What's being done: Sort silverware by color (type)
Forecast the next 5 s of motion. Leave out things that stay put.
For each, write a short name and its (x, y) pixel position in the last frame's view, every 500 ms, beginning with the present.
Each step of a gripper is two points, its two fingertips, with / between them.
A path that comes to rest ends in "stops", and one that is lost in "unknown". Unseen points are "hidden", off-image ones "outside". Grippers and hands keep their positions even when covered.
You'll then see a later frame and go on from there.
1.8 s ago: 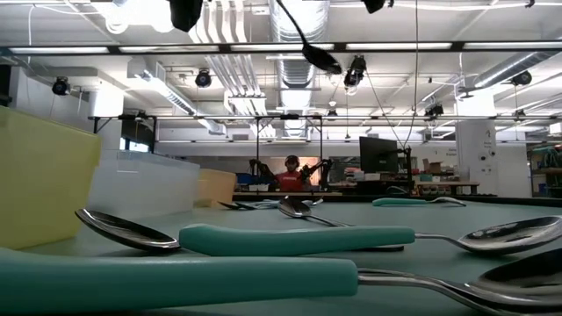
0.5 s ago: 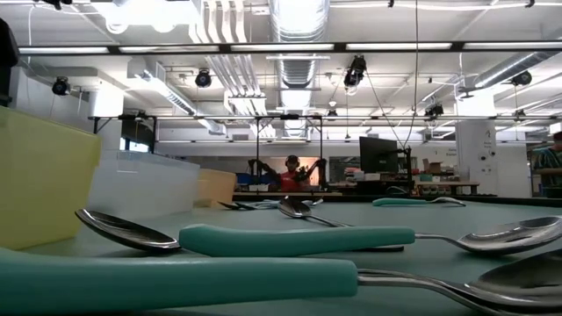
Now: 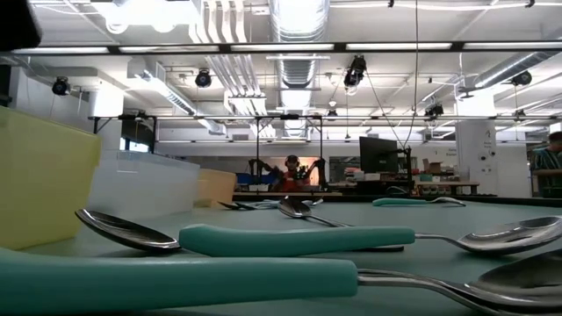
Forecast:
teal-handled spoon: hidden hidden hidden hidden hidden hidden hidden hidden (551, 153) (335, 93) (316, 89)
robot's left gripper: outside outside outside (32, 13)/outside (61, 16)/outside (107, 44)/(99, 15) (148, 7)/outside (166, 12)/outside (207, 22)/(213, 8) (189, 22)/(195, 16) (211, 52)/(213, 43)
robot's right gripper: outside outside outside outside outside outside outside outside outside (334, 115)/(335, 115) (289, 79)/(290, 80)

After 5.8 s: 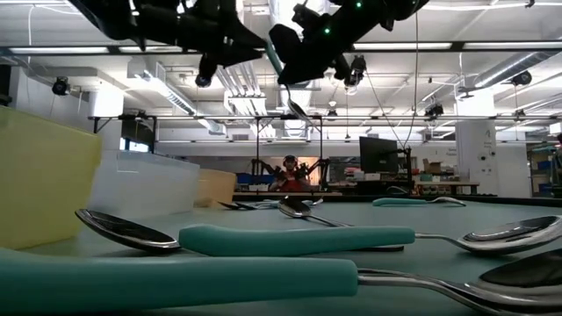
teal-handled spoon: (285, 83) (279, 81) (269, 82) (242, 97) (189, 128) (149, 153) (159, 156) (166, 159) (166, 158) (164, 160) hidden
robot's left gripper: (262, 53)/(266, 45) (266, 57)/(271, 50) (265, 55)/(266, 53) (244, 79)/(245, 78) (181, 113)/(182, 114) (167, 144)/(168, 145) (192, 144)/(193, 143) (189, 146)/(190, 146) (190, 146)/(191, 146) (188, 157)/(189, 157) (191, 147)/(193, 147)
robot's right gripper: (280, 88)/(282, 89) (270, 85)/(271, 86) (269, 84)/(270, 84) (272, 90)/(283, 90) (300, 121)/(308, 119) (305, 123)/(313, 121) (314, 132)/(322, 129) (381, 160)/(387, 155) (398, 161)/(405, 156) (396, 161)/(404, 156) (430, 184)/(433, 179)

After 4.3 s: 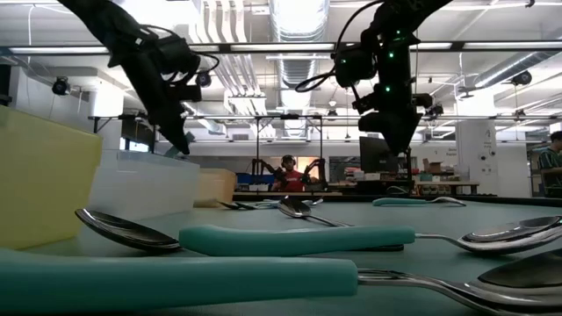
teal-handled spoon: (417, 202) (417, 202) (417, 202) (418, 202) (384, 177) (327, 136) (279, 101) (272, 95) (264, 88) (259, 84) (258, 82)
robot's left gripper: (186, 154)/(187, 154) (191, 149)/(192, 149) (192, 147)/(193, 146) (192, 147)/(193, 146) (213, 129)/(220, 125) (241, 85)/(245, 76) (241, 74)/(246, 66) (247, 68)/(251, 59) (248, 58)/(252, 48) (250, 55)/(252, 45) (250, 53)/(250, 53)
robot's right gripper: (396, 161)/(404, 156) (419, 173)/(424, 168) (419, 197)/(421, 194) (416, 223)/(414, 219) (412, 219)/(412, 219) (316, 139)/(317, 139) (273, 97)/(274, 97) (263, 87)/(264, 87) (257, 82)/(258, 82) stops

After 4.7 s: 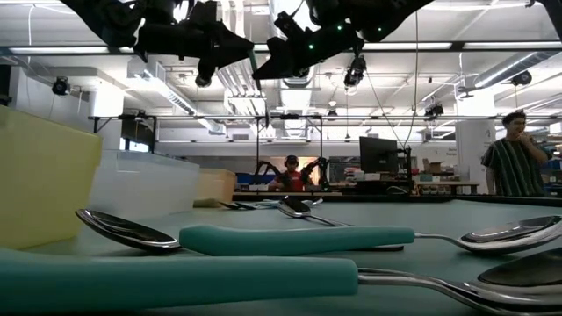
teal-handled spoon: (258, 83) (258, 81) (257, 79) (256, 76) (254, 72) (253, 69) (247, 75) (215, 100) (183, 124) (164, 139) hidden
robot's left gripper: (251, 53)/(252, 46) (251, 52)/(251, 52) (251, 54)/(251, 53) (250, 55)/(252, 46) (250, 53)/(252, 47) (248, 56)/(251, 47) (250, 44)/(252, 35) (251, 43)/(251, 41) (231, 89)/(232, 88) (184, 130)/(185, 129) (185, 143)/(185, 139)
robot's right gripper: (253, 80)/(254, 80) (254, 80)/(255, 80) (256, 79)/(257, 80) (252, 74)/(252, 74) (251, 73)/(252, 73) (251, 65)/(252, 65) (251, 66)/(252, 66) (248, 64)/(249, 64) (274, 82)/(276, 82) (315, 131)/(318, 131) (332, 150)/(339, 151)

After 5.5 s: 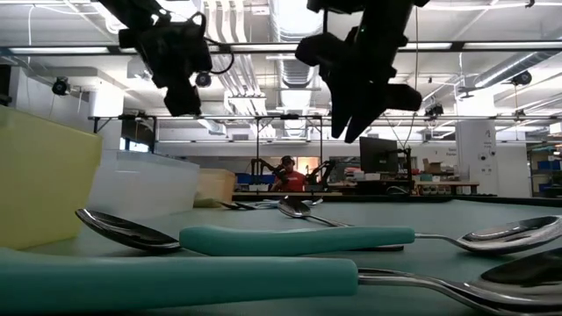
all-metal spoon: (313, 216) (313, 216) (313, 216) (308, 214) (275, 147) (240, 72) (223, 34) (214, 26) (215, 26) (204, 29) (154, 32)
robot's left gripper: (198, 113)/(194, 101) (189, 81)/(177, 62) (179, 47)/(165, 26) outside (177, 39)/(175, 30) (205, 64)/(207, 55) (213, 54)/(217, 43) (227, 52)/(231, 43) (229, 48)/(229, 48) (215, 58)/(215, 58) (110, 50)/(110, 50)
robot's right gripper: (337, 149)/(346, 153) (330, 199)/(342, 203) (308, 241)/(318, 241) (315, 241)/(316, 241) (269, 165)/(269, 165) (242, 82)/(242, 82) (225, 39)/(225, 39) (216, 35)/(216, 35) (217, 33)/(217, 33) (245, 49)/(253, 53) (298, 85)/(307, 87)

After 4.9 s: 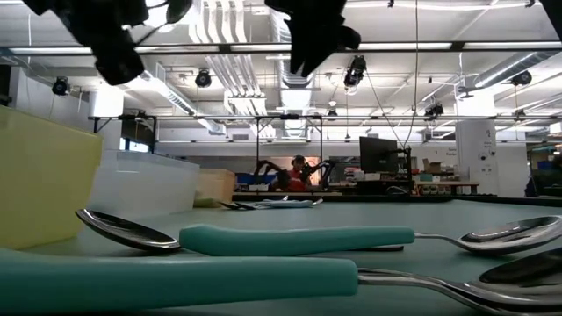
teal-handled spoon: (369, 238) (369, 238) (369, 238) (369, 238) (372, 239) (374, 240) (365, 228) (354, 213) (269, 111) (199, 43) (209, 43)
all-metal spoon: (215, 238) (215, 238) (215, 238) (215, 238) (215, 238) (215, 238) (209, 237) (202, 236) (196, 236) stops
robot's left gripper: (135, 57)/(135, 57) outside outside outside outside outside outside outside outside (140, 27)/(141, 19) (135, 52)/(142, 48)
robot's right gripper: (295, 81)/(304, 83) (318, 103)/(327, 106) (335, 86)/(341, 96) (337, 76)/(340, 91) (362, 248)/(351, 241) (373, 269)/(358, 262) (383, 294)/(366, 284) (368, 267)/(364, 266) (260, 113)/(261, 114) (193, 43)/(194, 44) (207, 51)/(209, 52)

